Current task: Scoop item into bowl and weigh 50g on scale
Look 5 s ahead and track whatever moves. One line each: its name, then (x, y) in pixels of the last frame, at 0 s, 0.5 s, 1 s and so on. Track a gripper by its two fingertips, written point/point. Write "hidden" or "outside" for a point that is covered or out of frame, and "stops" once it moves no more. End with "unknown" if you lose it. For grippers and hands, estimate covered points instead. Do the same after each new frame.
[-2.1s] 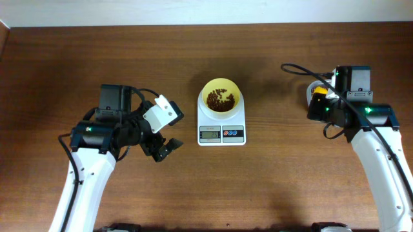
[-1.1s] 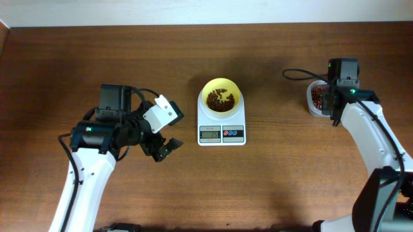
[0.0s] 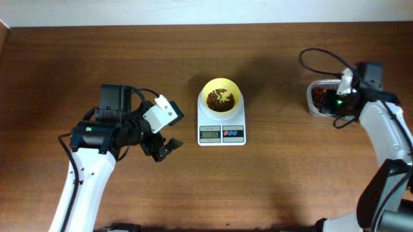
yellow measuring scoop: hidden (327, 97) (334, 101) (338, 96) (338, 94) (306, 89) (267, 83) (241, 82) (235, 85) (234, 86) (232, 87)
robot's right gripper: (324, 106)/(324, 106) (320, 106)/(320, 106) (333, 110)/(333, 110) (342, 106)/(342, 106) (342, 105)/(342, 105) (323, 96)/(323, 96) (277, 97)/(277, 97) (247, 94)/(247, 94) (244, 96)/(244, 96) stops

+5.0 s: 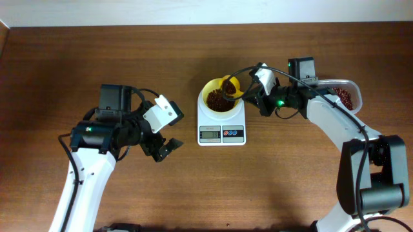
yellow measuring scoop: (232, 87) (231, 87) (228, 85) (227, 86) (237, 80) (285, 67) (339, 86) (347, 86) (261, 72) (226, 91) (223, 92)
robot's right gripper: (243, 97)/(243, 97) (240, 97)/(240, 97) (240, 93)/(240, 93) (239, 97)/(239, 96) (233, 95)/(233, 95) (290, 80)/(290, 80) (345, 107)/(345, 107) (350, 99)/(350, 99) (248, 92)/(248, 92) (236, 99)/(236, 98) (234, 101)/(234, 101)

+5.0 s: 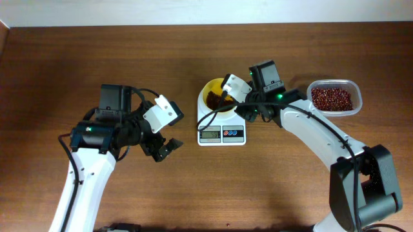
yellow measuring scoop: (223, 92) (220, 95) (215, 99) (231, 89) (234, 85) (226, 86) (218, 88) (218, 92) (219, 97) (226, 94) (228, 91)
robot's right gripper: (234, 101)/(234, 101) (232, 105)/(232, 105) (228, 108)/(228, 108) (237, 99)/(237, 99) (310, 88)/(310, 88) (345, 104)/(345, 104) (247, 89)/(247, 89) (228, 97)/(229, 97) (230, 105)/(230, 104) (239, 101)/(240, 101) (238, 99)/(238, 99)

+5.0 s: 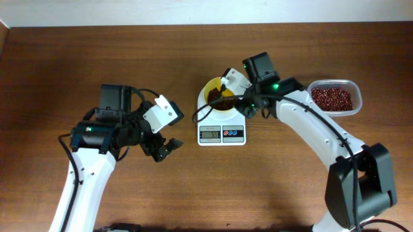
yellow measuring scoop: (228, 91) (217, 94) (226, 91) (223, 94) (221, 94) (223, 92) (221, 99) (226, 94) (233, 86) (290, 85) (339, 86)
robot's right gripper: (238, 99)/(238, 99) (225, 104)/(225, 104) (239, 95)/(240, 95) (234, 103)/(234, 103) (232, 101)/(232, 100) (234, 98)/(234, 98) (232, 106)/(232, 106) (233, 103)/(233, 103) (233, 99)/(233, 99) (293, 91)/(293, 91) (342, 101)/(342, 101)

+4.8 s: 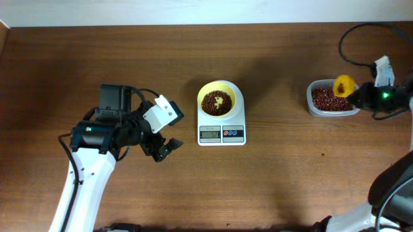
yellow measuring scoop: (345, 88) (330, 82) (212, 100) (223, 96) (224, 95) (221, 95) (215, 99) (218, 99) (222, 95) (225, 96) (225, 91)
robot's right gripper: (347, 99)/(347, 99) (329, 96)/(329, 96) (223, 107)/(223, 107) (234, 105)/(234, 105) (234, 104)/(234, 104) (234, 101)/(234, 101) (224, 111)/(224, 111) (234, 100)/(234, 100) (233, 101)/(233, 101) (236, 101)/(236, 101) (235, 98)/(236, 98)

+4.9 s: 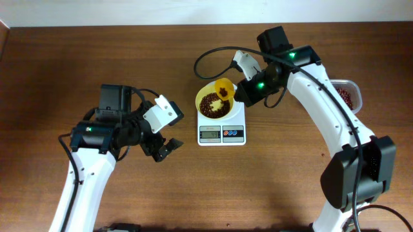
yellow measuring scoop: (226, 90) (221, 93) (221, 95) (219, 93) (217, 91) (210, 89) (260, 64) (242, 73) (226, 87) (221, 91) (217, 92)
robot's right gripper: (236, 98)/(236, 98) (231, 101)/(231, 101) (231, 103)/(231, 103) (229, 100)/(229, 100) (229, 99)/(229, 99) (221, 98)/(221, 98) (268, 75)/(268, 75) (264, 76)/(264, 76) (236, 97)/(236, 96) (229, 100)/(229, 100) (226, 101)/(226, 101)

